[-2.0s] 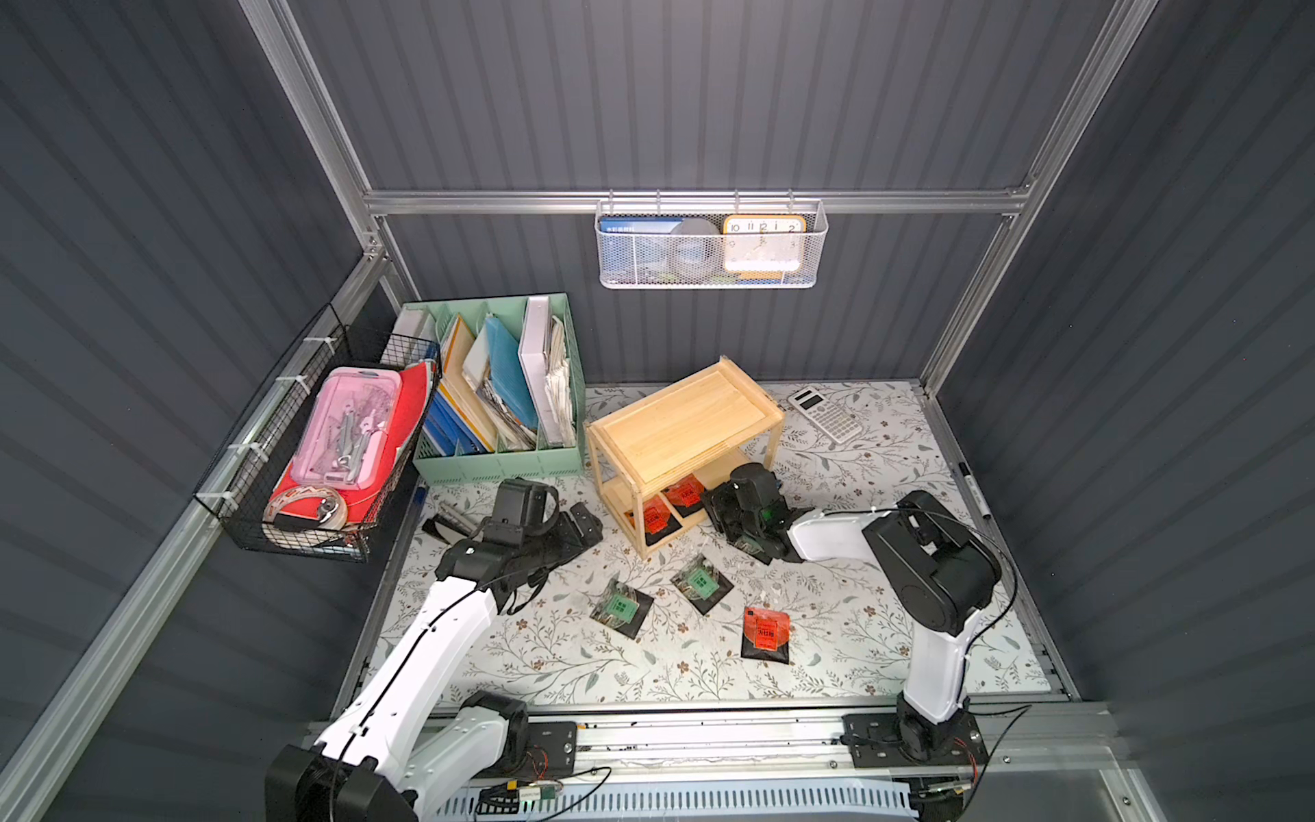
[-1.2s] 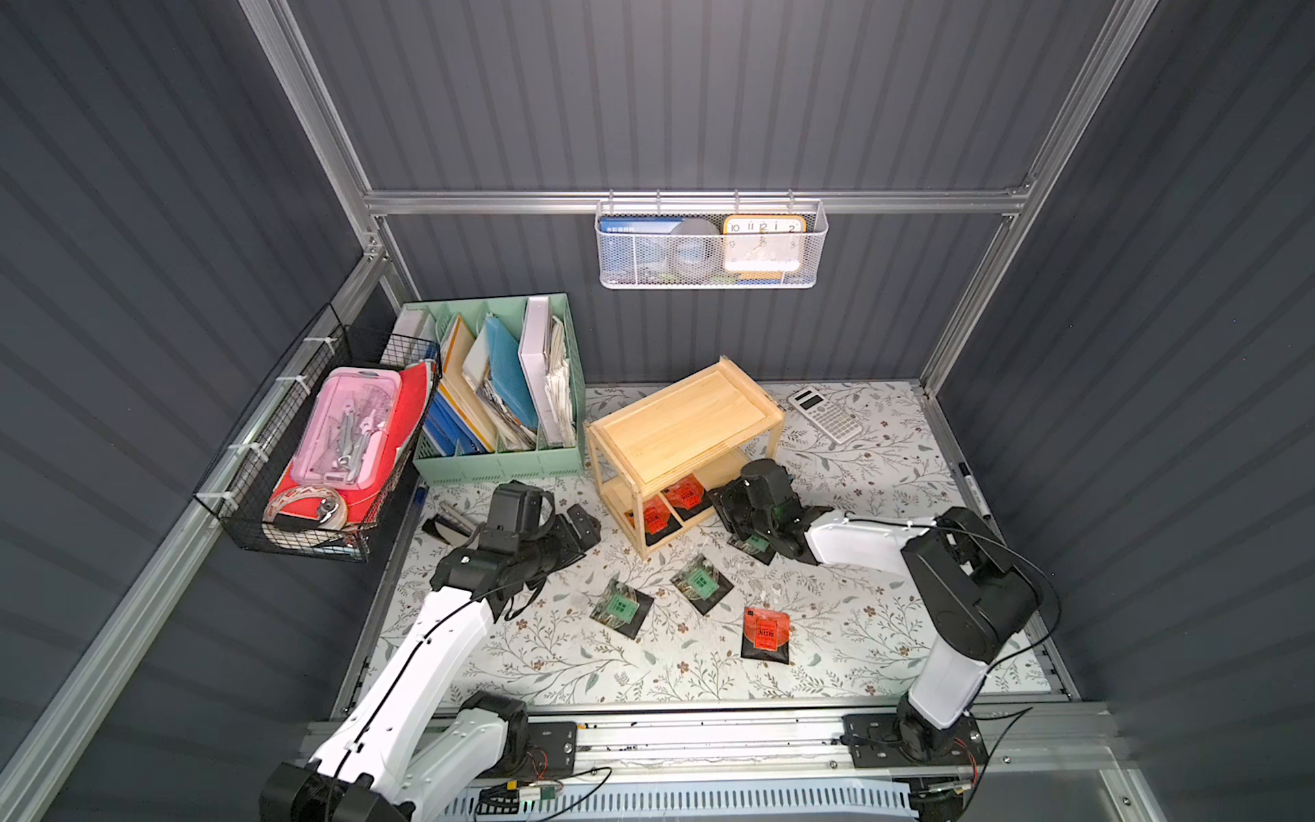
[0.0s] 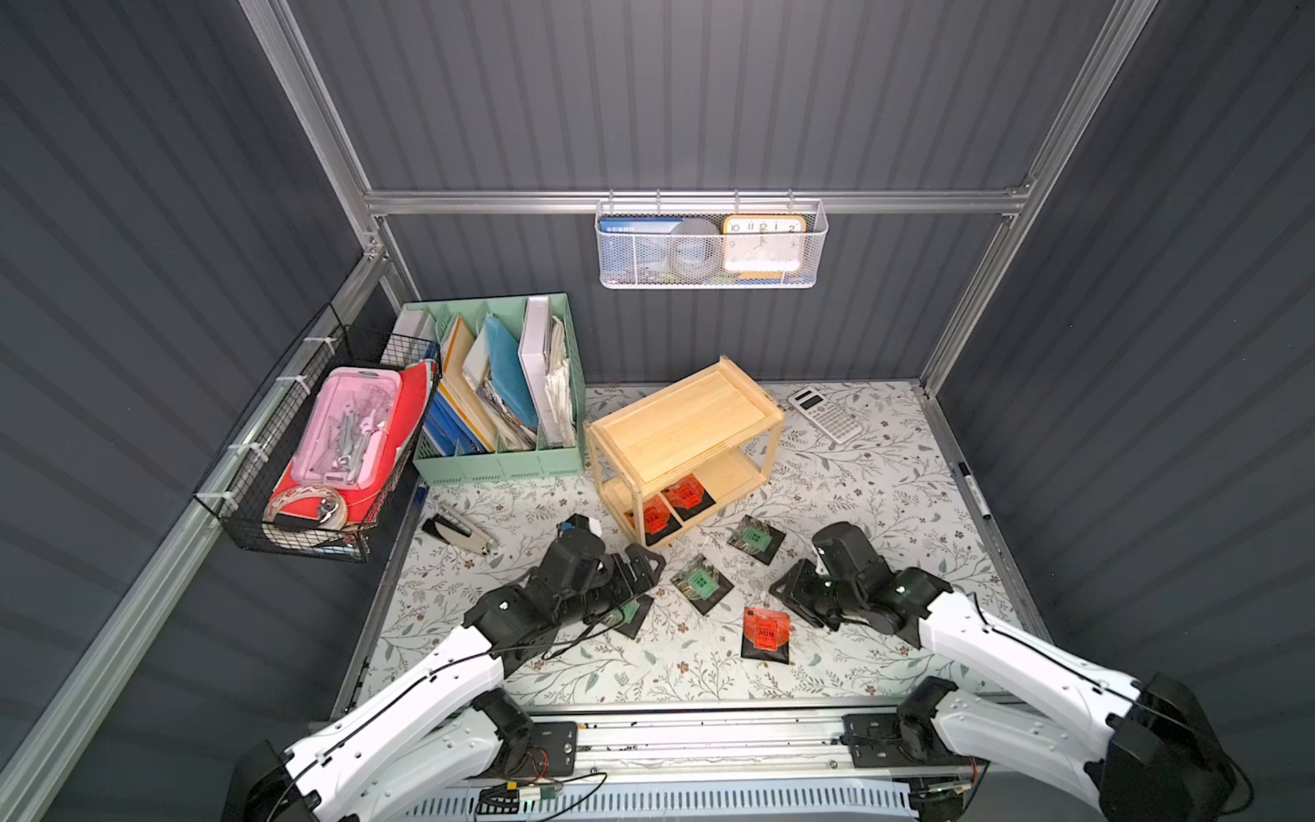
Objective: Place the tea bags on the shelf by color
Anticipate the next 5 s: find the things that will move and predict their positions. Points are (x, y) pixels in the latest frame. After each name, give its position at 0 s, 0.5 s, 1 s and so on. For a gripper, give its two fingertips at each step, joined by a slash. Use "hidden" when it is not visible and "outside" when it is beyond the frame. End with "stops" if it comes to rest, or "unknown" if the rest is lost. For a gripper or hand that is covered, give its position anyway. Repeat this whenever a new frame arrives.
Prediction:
robot's left gripper: (624, 588)/(662, 561) (666, 596)/(708, 575) (693, 596)/(736, 578) (692, 590)/(735, 570) (687, 586)/(729, 564) (691, 584)/(733, 561) (704, 588)/(747, 567) (712, 593)/(755, 574) (719, 600)/(762, 581) (722, 602)/(766, 584) (728, 610)/(771, 593)
robot's right gripper: (770, 589)/(782, 598) (789, 635)/(803, 645) (787, 652)/(801, 665) (779, 651)/(792, 664) (770, 652)/(783, 664) (778, 636)/(791, 649) (780, 633)/(793, 645) (784, 655)/(798, 669) (778, 649)/(790, 663) (768, 632)/(779, 645) (771, 626)/(781, 639)

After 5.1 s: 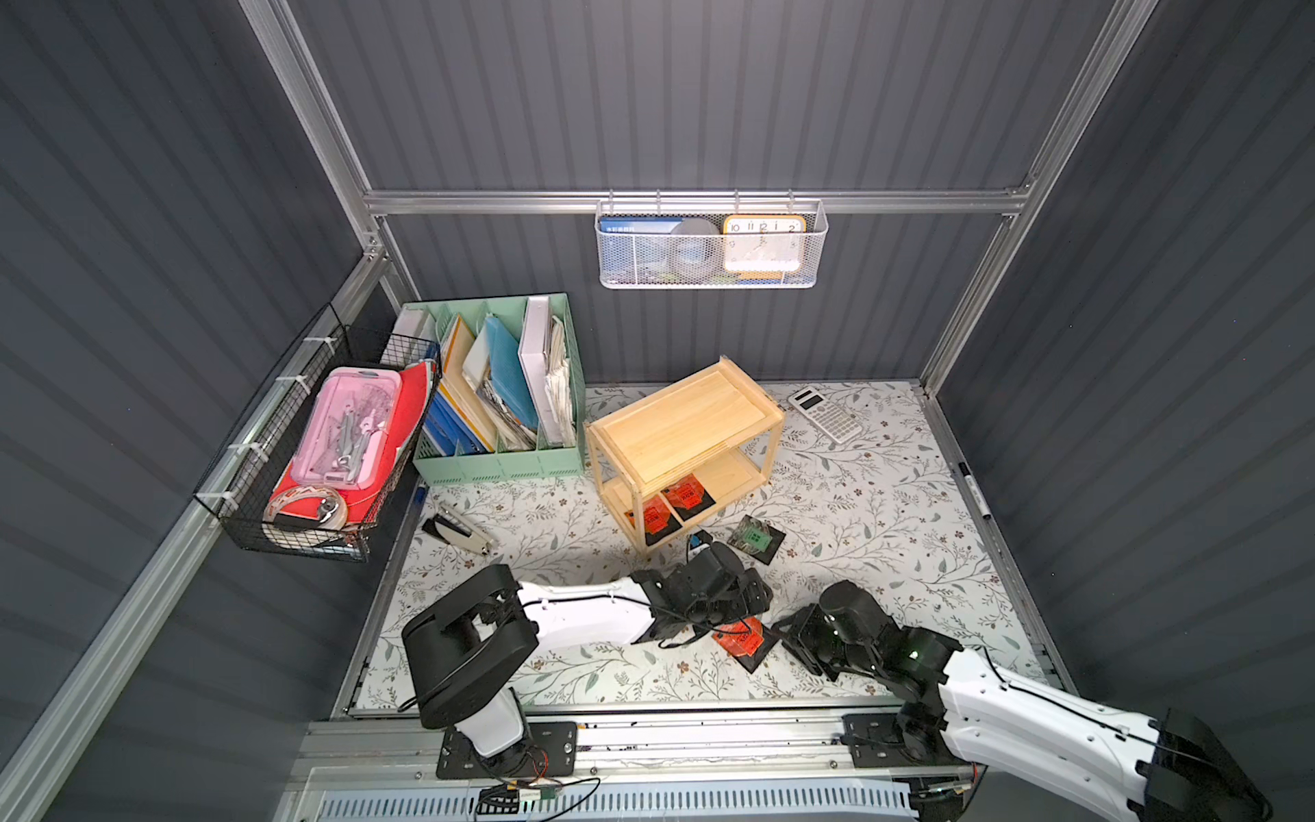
red tea bag: (746, 641) (746, 641) (746, 641) (746, 641) (746, 641) (746, 641) (751, 629) (759, 607) (758, 572) (755, 535) (748, 508)
robot's left gripper: (729, 612)/(772, 596) (733, 619)/(775, 601) (731, 625)/(773, 606) (729, 628)/(770, 608) (729, 628)/(770, 608) (729, 628)/(771, 608) (724, 621)/(768, 599) (703, 608)/(744, 582) (665, 610)/(704, 579) (630, 604)/(668, 571) (598, 584)/(636, 550)
robot's right gripper: (772, 628)/(783, 640) (772, 635)/(783, 648) (769, 636)/(779, 649) (766, 635)/(776, 646) (765, 634)/(771, 641) (769, 638)/(769, 638) (772, 625)/(772, 625) (782, 610)/(782, 610) (782, 568)/(782, 568) (781, 528)/(781, 528) (771, 507)/(771, 507)

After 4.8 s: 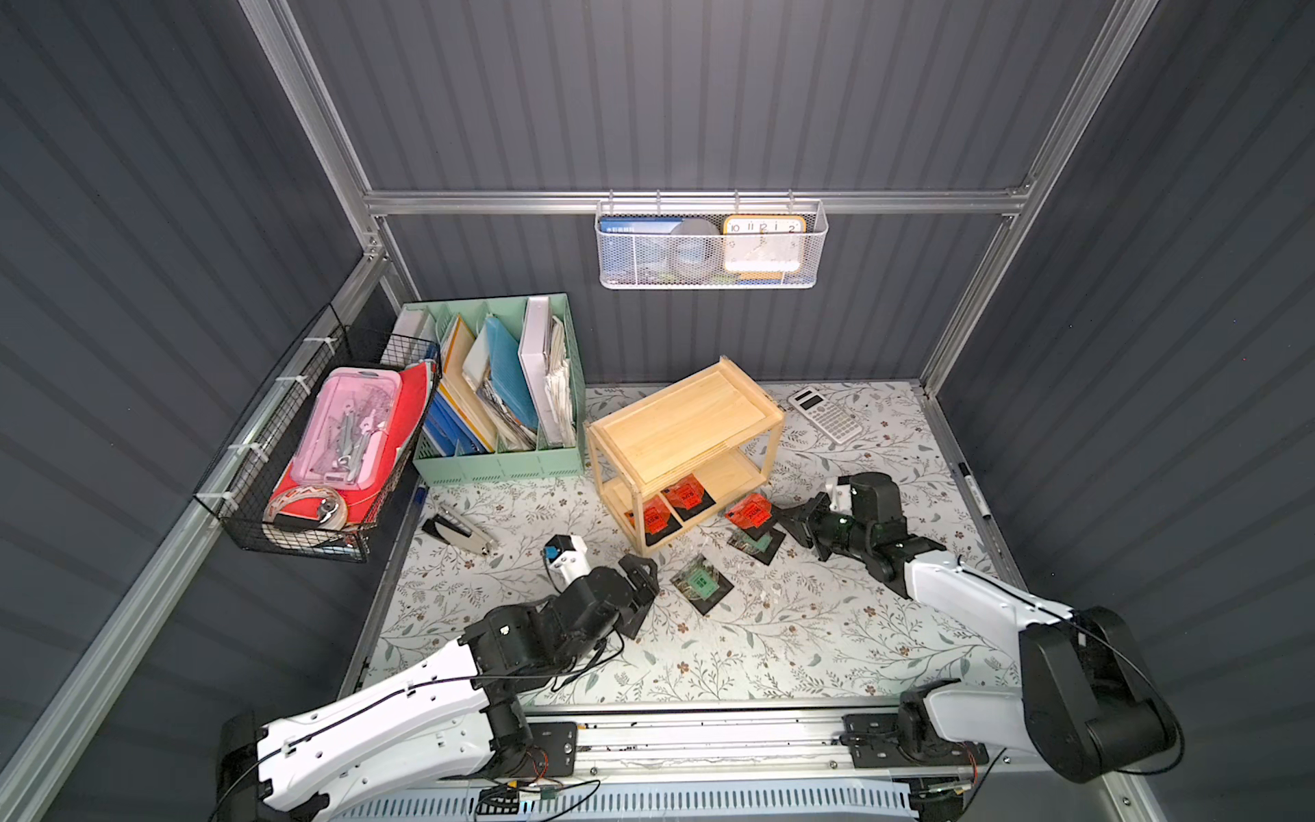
red tea bag: (752, 516) (742, 497) (738, 483) (729, 475) stops
robot's left gripper: (615, 596)/(653, 563) (588, 572)/(628, 539) (575, 552)/(617, 522) (567, 545)/(609, 517) (565, 545)/(607, 517) stops
robot's right gripper: (776, 515)/(776, 515) (765, 497)/(765, 497) (759, 483)/(759, 483) (748, 474)/(748, 474) (745, 476)/(746, 476) stops

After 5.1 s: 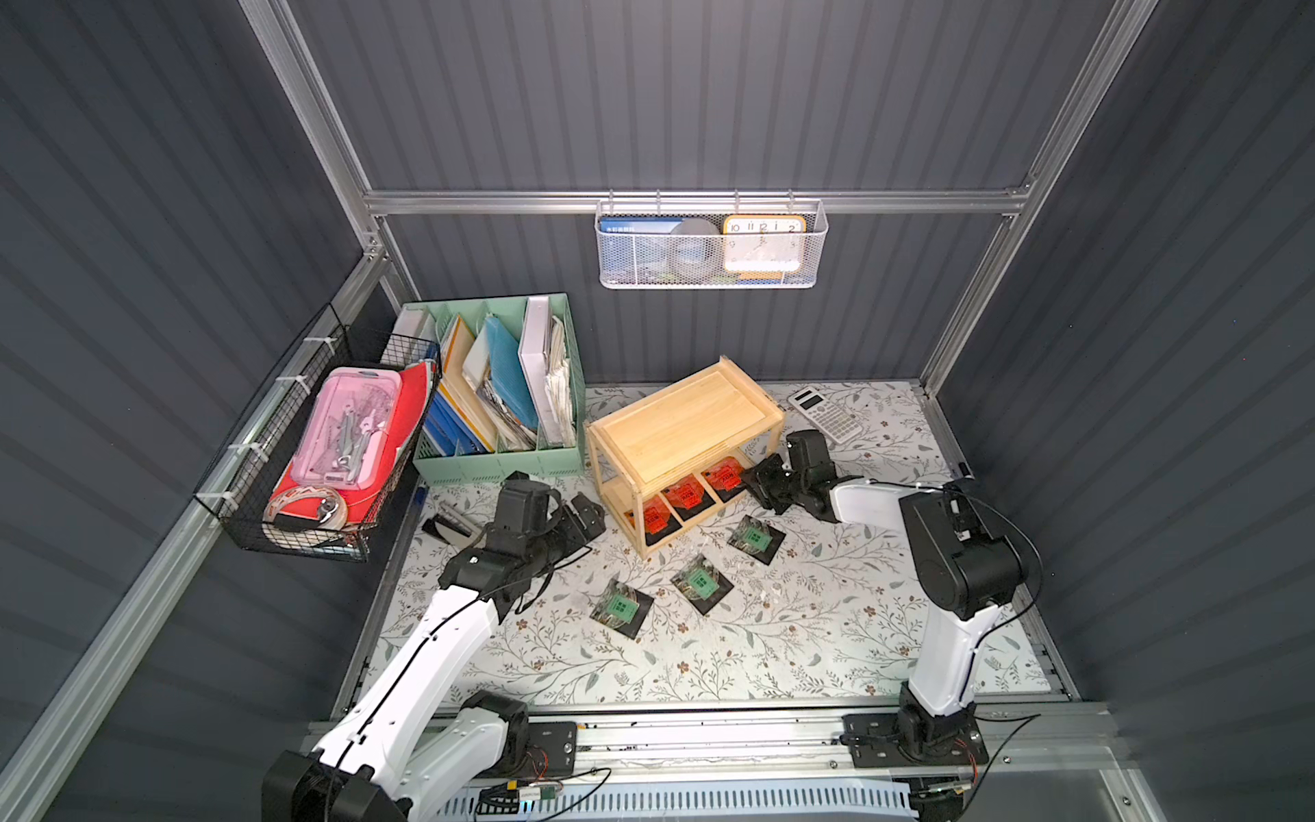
robot's left gripper: (560, 539)/(600, 510) (560, 539)/(600, 510) (560, 539)/(599, 510) (559, 540)/(599, 511) (564, 561)/(600, 528) (577, 586)/(607, 550) (592, 595)/(619, 559) (597, 606)/(624, 571) stops
robot's right gripper: (740, 475)/(746, 486) (742, 474)/(750, 484) (745, 480)/(754, 490) (752, 479)/(762, 490) (733, 521)/(744, 531) (701, 583)/(714, 590) (668, 598)/(681, 603) (653, 592)/(665, 597) stops

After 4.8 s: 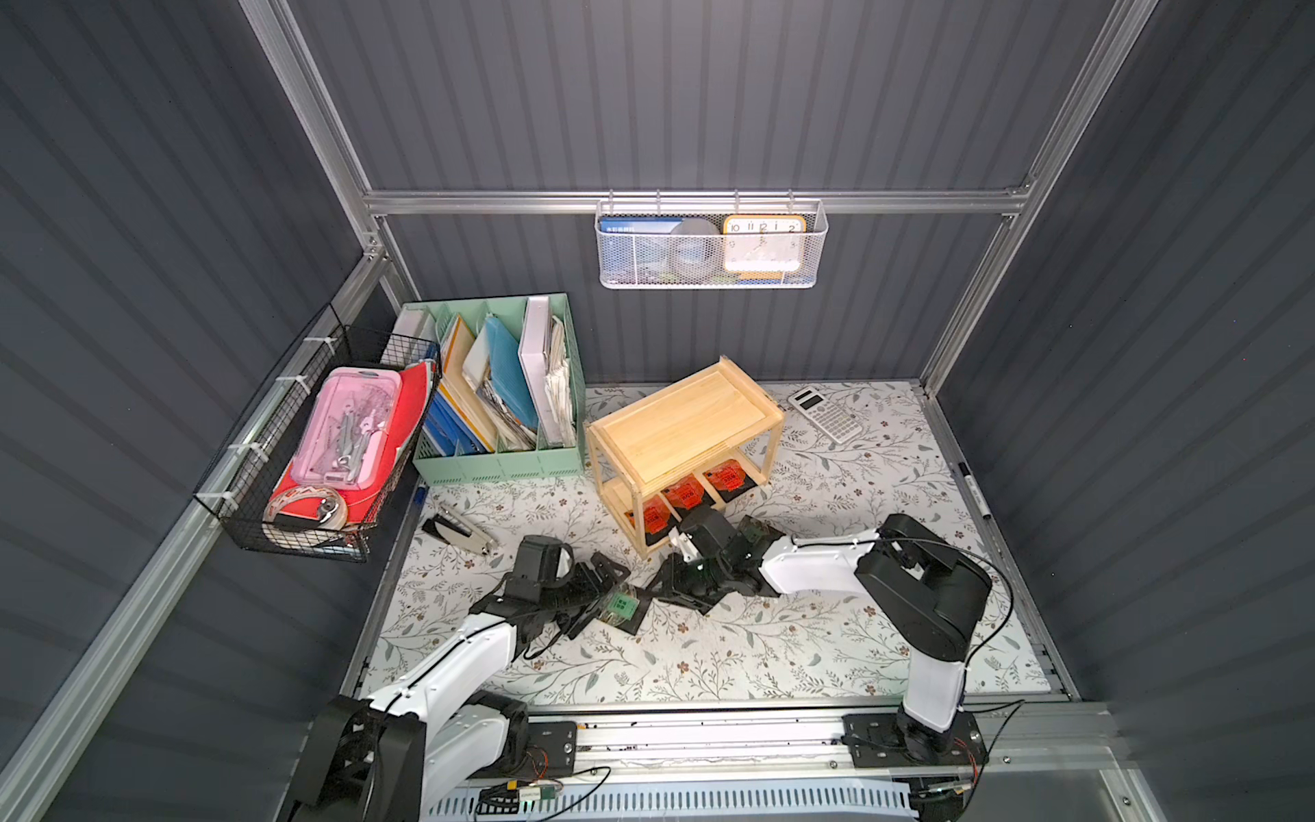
green tea bag: (623, 608) (623, 606) (621, 606) (627, 603) (634, 599) (648, 573) (665, 532) (675, 488) (672, 459) (665, 451) (655, 452)
robot's left gripper: (599, 609)/(627, 574) (599, 609)/(628, 575) (599, 609)/(628, 575) (599, 609)/(628, 575) (585, 594)/(615, 559) (574, 590)/(605, 553) stops
robot's right gripper: (646, 594)/(657, 598) (640, 593)/(650, 596) (637, 594)/(643, 596) (640, 597)/(640, 597) (645, 588)/(646, 588) (661, 573)/(661, 573) (685, 543)/(685, 543) (698, 480)/(698, 480) (695, 454)/(695, 454) (678, 443)/(678, 443) (671, 450)/(672, 450)

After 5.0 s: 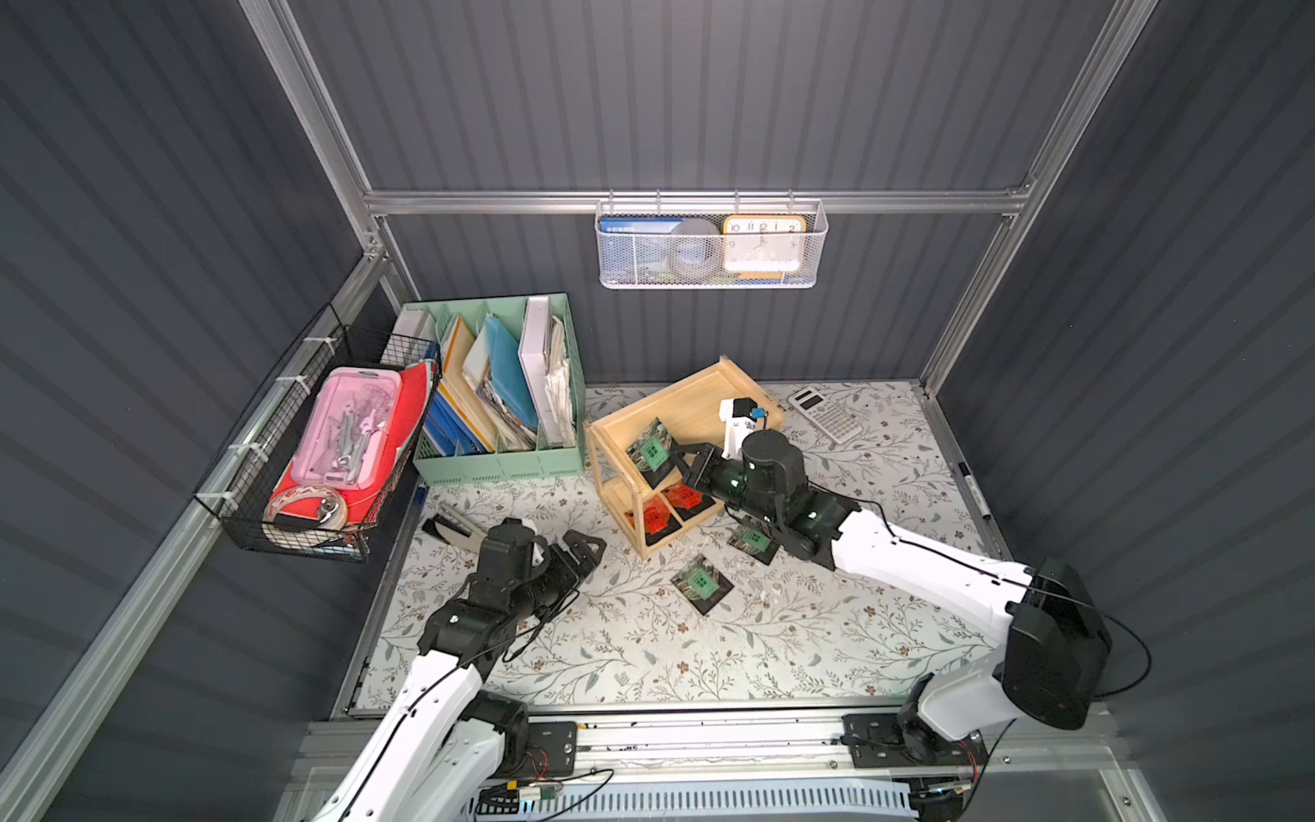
robot's left gripper: (572, 580)/(602, 544) (572, 580)/(602, 544) (572, 580)/(603, 544) (572, 580)/(603, 544) (572, 580)/(603, 544) (572, 579)/(602, 544) (572, 580)/(602, 544) (574, 579)/(605, 545) (579, 577)/(612, 547) (609, 580)/(644, 555) (621, 581)/(654, 556)
robot's right gripper: (671, 450)/(671, 450) (663, 456)/(663, 456) (664, 454)/(664, 454) (664, 458)/(664, 458) (662, 458)/(669, 461) (664, 462)/(675, 467) (666, 459)/(680, 465) (689, 450)/(705, 457) (725, 492)/(741, 498) (735, 559)/(751, 565) (728, 579)/(744, 586)

